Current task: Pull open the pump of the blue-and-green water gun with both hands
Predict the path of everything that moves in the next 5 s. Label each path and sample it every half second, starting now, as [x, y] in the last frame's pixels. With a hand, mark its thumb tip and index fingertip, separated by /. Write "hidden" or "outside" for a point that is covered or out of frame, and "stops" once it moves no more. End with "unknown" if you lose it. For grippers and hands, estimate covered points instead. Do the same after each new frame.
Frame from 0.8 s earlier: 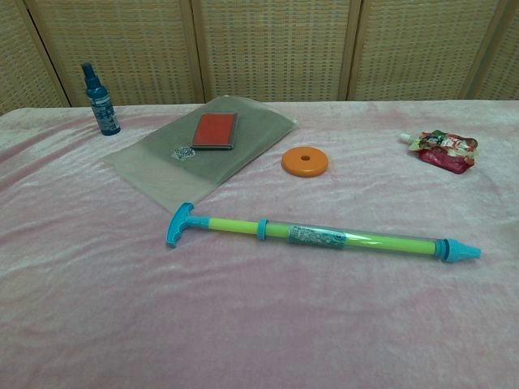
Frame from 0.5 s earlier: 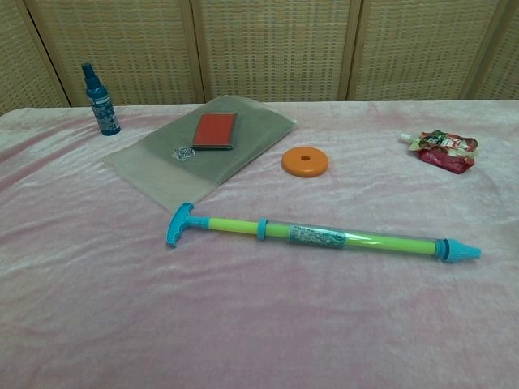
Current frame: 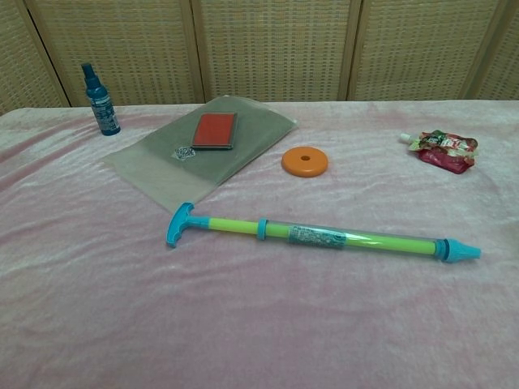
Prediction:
blue-and-green water gun: [321, 237] [321, 237] [321, 237] [321, 237] [321, 237] [321, 237] [323, 241] [297, 213] [251, 163] [228, 139] [224, 145]
left robot hand: outside outside [82, 199]/[112, 142] [168, 211]/[181, 188] [192, 222]/[203, 203] [207, 233]/[217, 215] [208, 231]/[215, 216] [178, 210]/[181, 194] [129, 181]/[131, 164] [104, 162]/[106, 144] [98, 163]/[101, 145]
right robot hand: outside outside outside outside outside outside outside outside outside [496, 194]/[468, 120] [459, 171]/[441, 111]

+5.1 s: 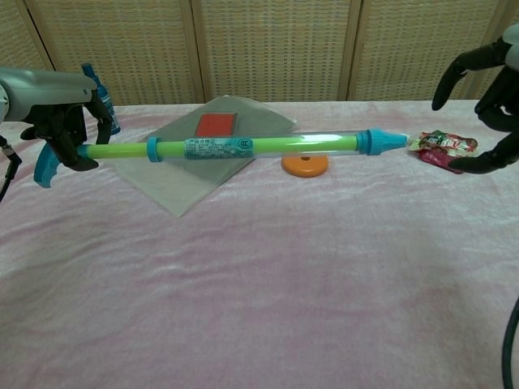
blue-and-green water gun: [223, 148] [225, 152] [238, 152] [263, 161] [270, 173] [272, 172] [274, 171] [275, 159] [276, 155] [270, 171] [249, 213]
left robot hand: [97, 165]/[101, 146] [94, 165]/[99, 147] [103, 166]/[108, 148] [122, 174]/[127, 156] [128, 182]/[132, 163] [121, 182]/[125, 163] [88, 183]/[92, 164] [54, 177]/[58, 159] [30, 176]/[34, 157] [23, 182]/[36, 153] [2, 198]/[52, 127]
right robot hand: [450, 165]/[435, 109] [453, 182]/[448, 146] [441, 186]/[427, 134] [428, 192]/[413, 140] [420, 195]/[417, 165] [428, 194]/[425, 165] [463, 188]/[462, 160] [494, 173]/[493, 145] [516, 169]/[514, 141] [516, 180]/[513, 145] [517, 186]/[509, 123]

